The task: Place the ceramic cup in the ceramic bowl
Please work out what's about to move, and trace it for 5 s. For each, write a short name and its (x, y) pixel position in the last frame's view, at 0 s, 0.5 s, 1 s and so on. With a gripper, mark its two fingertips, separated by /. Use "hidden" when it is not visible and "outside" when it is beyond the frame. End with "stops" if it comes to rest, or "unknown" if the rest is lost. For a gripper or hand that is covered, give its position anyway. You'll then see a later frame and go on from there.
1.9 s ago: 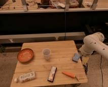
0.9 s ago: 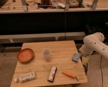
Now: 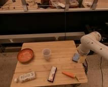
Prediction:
robot's right gripper: (81, 62)/(78, 49) (79, 61)/(76, 48) (78, 59)/(74, 47) (76, 58)/(72, 46) (73, 57)/(69, 44) (71, 56)/(66, 43) (70, 55)/(65, 43) (67, 54)/(62, 43) (65, 55)/(59, 43) (64, 55)/(58, 44) (62, 56)/(56, 44)

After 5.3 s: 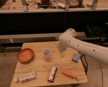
robot's right gripper: (61, 56)/(55, 45) (60, 56)/(54, 45) (59, 56)/(53, 45) (58, 56)/(51, 46) (57, 56)/(50, 46) (55, 56)/(49, 47) (55, 56)/(48, 47) (54, 57)/(48, 48) (54, 57)/(47, 48) (54, 58)/(47, 49) (53, 58)/(46, 50)

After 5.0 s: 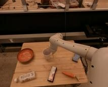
robot's right gripper: (53, 58)/(46, 50) (53, 59)/(46, 51) (53, 59)/(46, 51) (53, 59)/(45, 52) (53, 60)/(45, 52) (53, 60)/(45, 52) (53, 60)/(45, 53) (53, 60)/(45, 53) (53, 60)/(45, 53) (51, 59)/(47, 55) (49, 57)/(48, 56)

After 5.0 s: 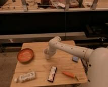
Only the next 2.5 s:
translucent white cup: (48, 54) (47, 52) (45, 51) (43, 50) (41, 49) (38, 48)
robot's right gripper: (49, 57)/(48, 56) (48, 56)/(47, 55) (47, 54)/(46, 54) (46, 53)/(45, 53) (43, 52)/(43, 52) (40, 52)/(40, 51)

